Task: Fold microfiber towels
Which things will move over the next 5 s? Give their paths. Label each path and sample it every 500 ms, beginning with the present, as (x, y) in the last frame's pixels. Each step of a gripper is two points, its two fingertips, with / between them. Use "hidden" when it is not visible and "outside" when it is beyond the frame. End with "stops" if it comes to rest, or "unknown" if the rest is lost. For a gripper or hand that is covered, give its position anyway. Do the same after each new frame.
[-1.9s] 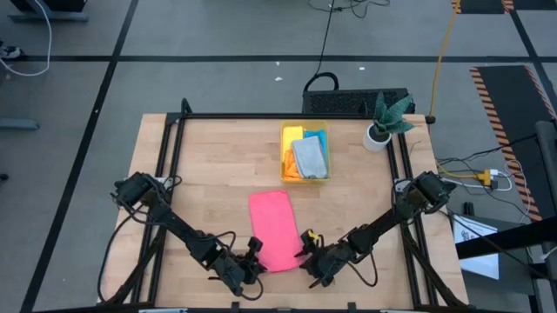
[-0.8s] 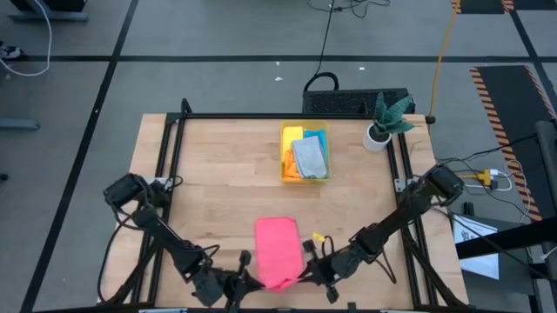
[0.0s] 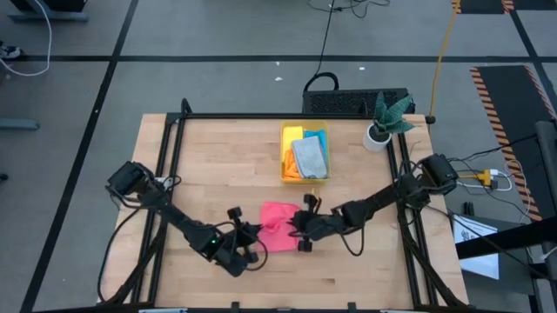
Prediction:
pink microfiber towel: (280, 227) (283, 242) (285, 247) (287, 242) (288, 237) (286, 235) (284, 232) (283, 230) (282, 227) stops
robot's left gripper: (262, 226)/(262, 226) (266, 264)/(266, 266) (268, 261)/(268, 263) (271, 230)/(271, 231) (273, 223)/(273, 225) (271, 220)/(272, 226) (270, 221)/(272, 228) (272, 224)/(274, 231) (273, 225)/(274, 232) (267, 214)/(269, 219) (266, 213)/(269, 219)
robot's right gripper: (287, 222)/(287, 222) (299, 275)/(299, 275) (298, 259)/(298, 259) (301, 234)/(301, 234) (301, 223)/(301, 223) (297, 218)/(298, 217) (292, 215)/(292, 215) (288, 209)/(288, 208) (285, 204)/(287, 194) (295, 234)/(294, 230) (294, 241)/(294, 241)

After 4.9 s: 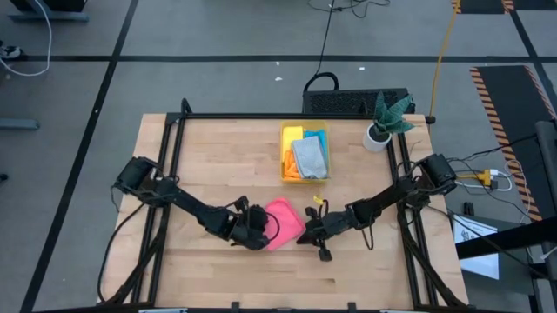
pink microfiber towel: (278, 223) (282, 225) (285, 232) (286, 233) (285, 233) (286, 235) (286, 235) (285, 235) (285, 236) (285, 241) (285, 245)
robot's left gripper: (265, 214)/(268, 220) (264, 205)/(267, 210) (272, 216)/(275, 222) (270, 233)/(271, 239) (269, 236)/(269, 242) (269, 222)/(270, 228) (275, 222)/(276, 228) (277, 237)/(277, 244) (270, 231)/(271, 238) stops
robot's right gripper: (297, 242)/(297, 241) (294, 227)/(294, 227) (296, 238)/(296, 238) (292, 209)/(292, 209) (296, 211)/(296, 211) (295, 235)/(295, 235) (300, 245)/(300, 245) (297, 259)/(296, 253) (287, 259)/(285, 250) (289, 255)/(288, 251) (292, 262)/(292, 262)

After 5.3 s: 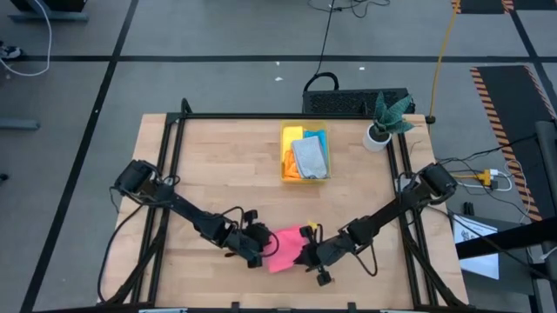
pink microfiber towel: (285, 248) (289, 254) (289, 252) (286, 247) (282, 241) (277, 236) (274, 231) (274, 225) stops
robot's left gripper: (270, 236)/(271, 242) (278, 238)/(278, 244) (279, 244)/(278, 251) (274, 242)/(274, 249) (266, 235)/(266, 242) (264, 229)/(264, 236) (252, 227)/(254, 233) (260, 231)/(261, 238) (266, 242)/(266, 249) (264, 214)/(266, 220) (262, 216)/(265, 222)
robot's right gripper: (294, 264)/(294, 263) (298, 269)/(298, 269) (293, 252)/(293, 252) (297, 240)/(297, 239) (290, 244)/(290, 244) (283, 236)/(283, 236) (279, 228)/(279, 228) (280, 216)/(280, 216) (279, 212)/(279, 212) (279, 211)/(279, 210) (283, 197)/(285, 192)

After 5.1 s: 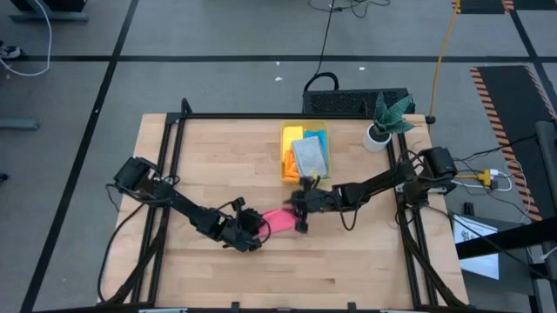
robot's left gripper: (262, 216)/(265, 222) (263, 216)/(265, 222) (265, 212)/(268, 217) (258, 210)/(262, 215) (261, 216)/(264, 221) (262, 216)/(265, 221) (260, 213)/(263, 219) (267, 226)/(269, 232) (260, 221)/(262, 227) (268, 228)/(271, 233) (271, 225)/(273, 231)
robot's right gripper: (282, 204)/(283, 199) (288, 208)/(288, 205) (288, 209)/(288, 206) (289, 211)/(290, 206) (281, 241)/(278, 228) (280, 237)/(276, 225) (284, 234)/(281, 223) (298, 217)/(298, 205) (294, 230)/(294, 224) (297, 208)/(297, 207) (293, 251)/(292, 245)

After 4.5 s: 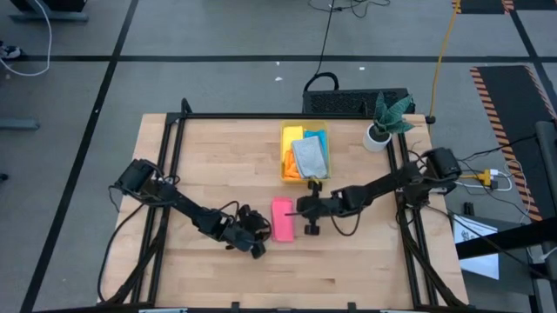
pink microfiber towel: (282, 219) (283, 218) (284, 217) (284, 214) (285, 212) (288, 200) (297, 135) (294, 127) (291, 141) stops
robot's right gripper: (297, 208)/(297, 207) (293, 251)/(292, 245) (294, 247)/(290, 233) (285, 235)/(284, 224) (287, 226)/(286, 226) (293, 222)/(292, 221) (297, 137)/(297, 137) (290, 131)/(291, 130) (286, 155)/(287, 153) (293, 160)/(296, 152) (288, 135)/(288, 134)

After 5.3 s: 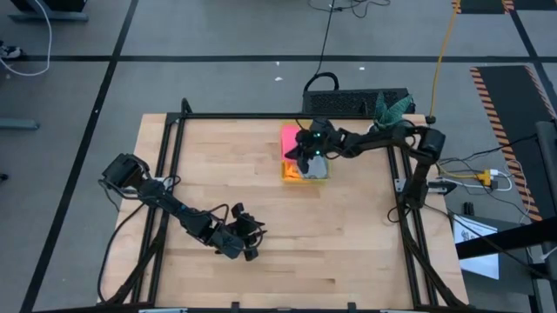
robot's right gripper: (285, 154)/(285, 154) (290, 151)/(290, 151) (291, 129)/(291, 129) (295, 131)/(295, 131) (286, 146)/(286, 146) (290, 153)/(290, 153) (291, 131)/(291, 131) (293, 132)/(293, 132) (290, 146)/(290, 146) (291, 145)/(291, 145) (294, 152)/(294, 152)

